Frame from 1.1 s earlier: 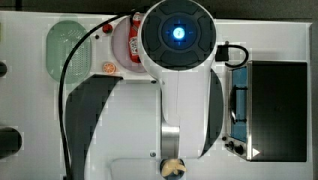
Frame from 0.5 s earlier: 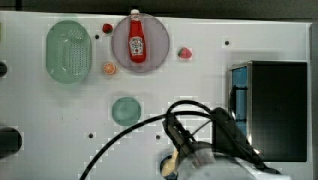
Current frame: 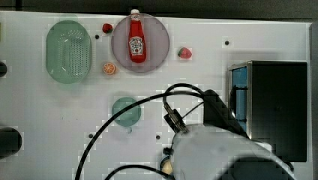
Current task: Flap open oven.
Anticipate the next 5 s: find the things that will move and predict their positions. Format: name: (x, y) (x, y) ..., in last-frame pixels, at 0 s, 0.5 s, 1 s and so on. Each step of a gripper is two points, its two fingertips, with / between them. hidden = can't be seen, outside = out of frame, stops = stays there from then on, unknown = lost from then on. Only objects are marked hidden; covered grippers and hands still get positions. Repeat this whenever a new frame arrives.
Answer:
blue oven door with black handle: (238, 104) (238, 104) (238, 104) (238, 104) (238, 104) (238, 104) (238, 104) (238, 104) hidden (213, 103) (211, 102)
gripper: (189, 142)/(180, 128) (202, 144)/(194, 134) (249, 137)/(238, 131) (265, 116)/(255, 113) (251, 107)/(242, 107) (247, 104)/(238, 103) (248, 105)/(239, 104) (240, 104)/(232, 104) (214, 101)/(206, 102) (196, 106)/(190, 107) (193, 105)/(187, 105)

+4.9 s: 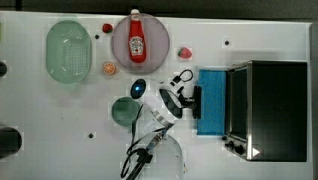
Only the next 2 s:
gripper: (193, 105)/(187, 106) (183, 93)/(176, 90) (181, 85)/(173, 78) (194, 99)/(185, 89) (192, 99)/(184, 90)

